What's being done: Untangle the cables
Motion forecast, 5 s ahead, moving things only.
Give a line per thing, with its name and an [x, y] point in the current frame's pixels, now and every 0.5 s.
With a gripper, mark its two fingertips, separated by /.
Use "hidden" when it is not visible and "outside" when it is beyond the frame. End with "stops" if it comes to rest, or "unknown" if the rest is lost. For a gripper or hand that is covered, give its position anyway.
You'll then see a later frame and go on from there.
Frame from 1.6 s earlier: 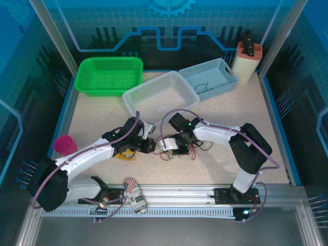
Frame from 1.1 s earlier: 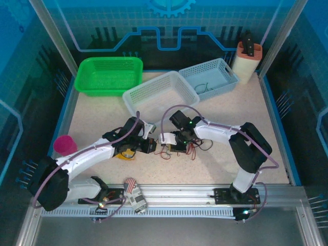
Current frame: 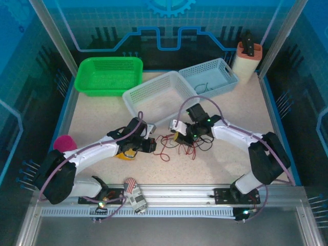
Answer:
red cable: [166, 148] [166, 147] [166, 147] [167, 147] [167, 147] [166, 145] [166, 143] [163, 142] [159, 134] [156, 128] [155, 111]
robot's left gripper: [155, 147]/[155, 147] [156, 145]/[156, 145] [157, 144]/[157, 145] [157, 144]/[157, 145] [157, 144]/[157, 145] [157, 144]/[157, 144] [156, 143]/[156, 143] [153, 143]/[153, 143] [146, 134]/[146, 134] [141, 131]/[141, 131] [141, 110]/[141, 110]
robot's right gripper: [175, 141]/[175, 140] [178, 135]/[178, 135] [174, 129]/[179, 125] [172, 134]/[175, 130] [172, 138]/[174, 134] [173, 139]/[175, 134] [174, 136]/[174, 136] [178, 135]/[178, 135] [182, 135]/[182, 134] [185, 129]/[191, 122] [204, 109]/[214, 108]

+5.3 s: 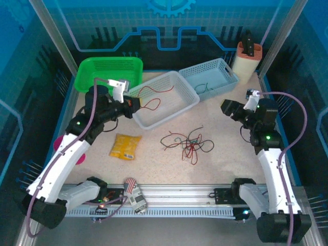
red cable: [154, 97] [159, 95] [161, 99] [162, 102] stops
robot's left gripper: [141, 100]/[141, 100] [146, 90]/[147, 90] [150, 96]/[157, 96] [140, 89]/[152, 88] [149, 128]/[157, 134] [158, 149]/[165, 153] [160, 149]/[167, 153] [160, 147]/[167, 150] [171, 148]/[177, 151] [179, 146]/[185, 149] [169, 141]/[175, 146]
robot's right gripper: [223, 101]/[232, 104] [219, 105]/[226, 110] [214, 109]/[220, 114] [209, 113]/[217, 116] [195, 131]/[203, 129] [189, 142]/[196, 138] [187, 142]/[192, 138] [188, 141]/[189, 140] [187, 137]/[187, 137] [188, 135]/[188, 135] [194, 130]/[195, 130]

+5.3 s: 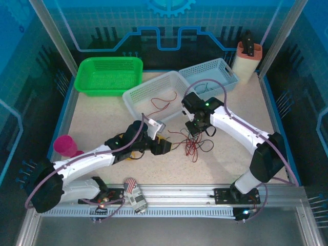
green cable: [190, 137] [190, 138] [190, 138] [190, 139] [191, 140] [191, 142] [191, 144] stops
robot's left gripper: [166, 141]/[172, 145] [182, 143]/[188, 145] [188, 142]/[192, 142] [190, 144]/[190, 144] [187, 141]/[187, 141] [183, 142]/[183, 142] [181, 143]/[181, 143] stops
robot's right gripper: [196, 130]/[196, 130] [193, 131]/[194, 130] [193, 130]/[193, 130] [193, 130]/[193, 130] [196, 134]/[196, 134] [199, 135]/[199, 135] [206, 133]/[206, 133] [195, 139]/[203, 137] [192, 149]/[199, 148] [192, 149]/[193, 149] [194, 151]/[195, 151]

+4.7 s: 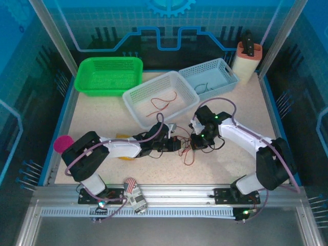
green cable: [191, 145] [190, 146] [190, 134] [191, 108] [186, 92] [181, 92] [190, 87] [206, 79] [207, 79] [203, 84] [204, 84]
robot's left gripper: [181, 145]/[181, 145] [179, 144]/[179, 144] [178, 144]/[179, 144] [166, 137]/[175, 137] [161, 113]/[170, 113] [170, 109]/[175, 107] [168, 110]/[173, 109] [164, 117]/[170, 117] [163, 118]/[169, 118] [162, 119]/[168, 119] [161, 121]/[168, 121]
robot's right gripper: [193, 149]/[193, 149] [195, 153]/[195, 153] [198, 147]/[198, 147] [199, 112]/[199, 112] [191, 103]/[191, 103] [185, 105]/[185, 105] [201, 96]/[201, 96] [207, 86]/[207, 86] [204, 80]/[204, 80] [203, 79]/[207, 86] [207, 85]/[211, 90]

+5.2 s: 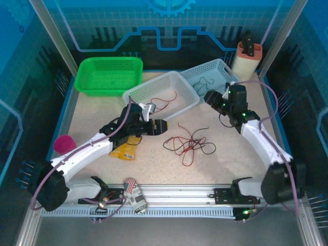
red cable: [189, 139] [189, 139] [189, 139] [189, 139] [190, 138] [192, 136] [193, 135] [193, 133] [194, 128] [194, 124] [196, 121]
red cable: [186, 151] [186, 151] [186, 151] [186, 151] [187, 151] [188, 151] [188, 151] [189, 150] [189, 148] [189, 145] [189, 144]
black cable: [202, 142] [202, 142] [202, 142] [202, 142] [202, 142] [202, 142] [202, 141] [201, 140] [199, 137] [197, 135] [196, 133]
robot's left gripper: [160, 126]/[168, 126] [168, 143]/[175, 144] [173, 147]/[180, 150] [173, 146]/[180, 150] [176, 142]/[184, 148] [178, 140]/[186, 146] [190, 135]/[195, 144] [196, 132]/[197, 135] [197, 121]/[198, 121] [199, 115]/[199, 115] [200, 114]/[200, 114]
robot's right gripper: [206, 96]/[212, 100] [207, 134]/[214, 137] [200, 141]/[205, 144] [201, 140]/[202, 140] [203, 132]/[203, 132] [205, 127]/[205, 127] [204, 124]/[204, 124] [201, 124]/[201, 124] [206, 126]/[217, 128] [202, 140]/[208, 142] [202, 131]/[208, 135]

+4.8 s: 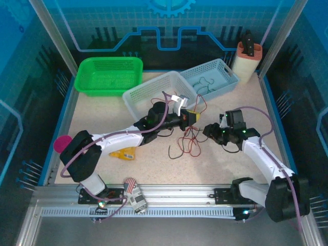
red cable: [195, 121] [198, 120] [200, 119] [203, 117] [204, 113] [202, 107] [202, 106] [202, 106] [209, 103] [208, 98] [191, 93]
black cable: [196, 133] [196, 133] [196, 134] [196, 135] [196, 135] [194, 134] [193, 134] [192, 134] [191, 136] stops
robot's left gripper: [199, 115]/[199, 115] [205, 114]/[206, 114] [212, 111]/[212, 111] [213, 109]/[213, 110] [216, 101]/[217, 101] [209, 94]/[210, 94] [209, 94]/[209, 94] [209, 95]/[209, 95] [219, 97]/[219, 97] [223, 93]/[223, 94] [204, 82]/[204, 82]
robot's right gripper: [204, 132]/[209, 136] [204, 129]/[210, 133] [213, 128]/[219, 132] [212, 131]/[217, 135] [213, 133]/[219, 137] [200, 136]/[206, 137] [194, 134]/[201, 133] [191, 133]/[191, 133] [185, 137]/[185, 137] [181, 145]/[185, 141] [195, 144]/[207, 137]

